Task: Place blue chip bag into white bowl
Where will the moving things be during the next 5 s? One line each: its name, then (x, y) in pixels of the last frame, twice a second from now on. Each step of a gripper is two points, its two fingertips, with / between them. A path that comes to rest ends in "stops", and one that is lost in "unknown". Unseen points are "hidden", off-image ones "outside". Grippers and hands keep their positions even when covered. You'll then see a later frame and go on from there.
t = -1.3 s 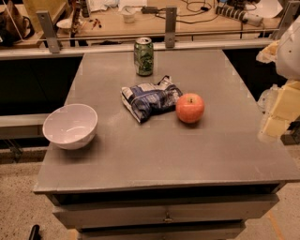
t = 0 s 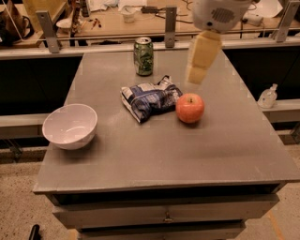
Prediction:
blue chip bag: (151, 99) (151, 99) (151, 99) (151, 99) (151, 99) (151, 100) (152, 102) (150, 94) (145, 77) (126, 66) (99, 67)
robot gripper: (191, 89)/(192, 51) (180, 92)/(180, 53) (176, 112)/(176, 70) (169, 119)/(170, 77) (163, 126)/(165, 83) (160, 121)/(162, 89) (158, 111)/(159, 100) (155, 98)/(156, 89) (149, 81)/(149, 73) (132, 71)/(133, 63) (109, 71)/(109, 63)

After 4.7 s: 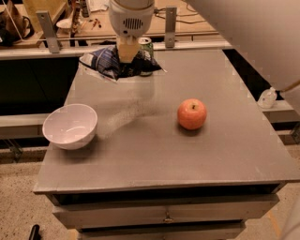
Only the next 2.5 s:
blue chip bag: (120, 63) (89, 69) (63, 79) (56, 87) (61, 98) (71, 110)
robot gripper: (127, 67)/(127, 59) (100, 73)/(100, 64) (76, 83)/(78, 74) (70, 90)/(72, 80) (73, 100)/(70, 82) (80, 110)/(71, 81)

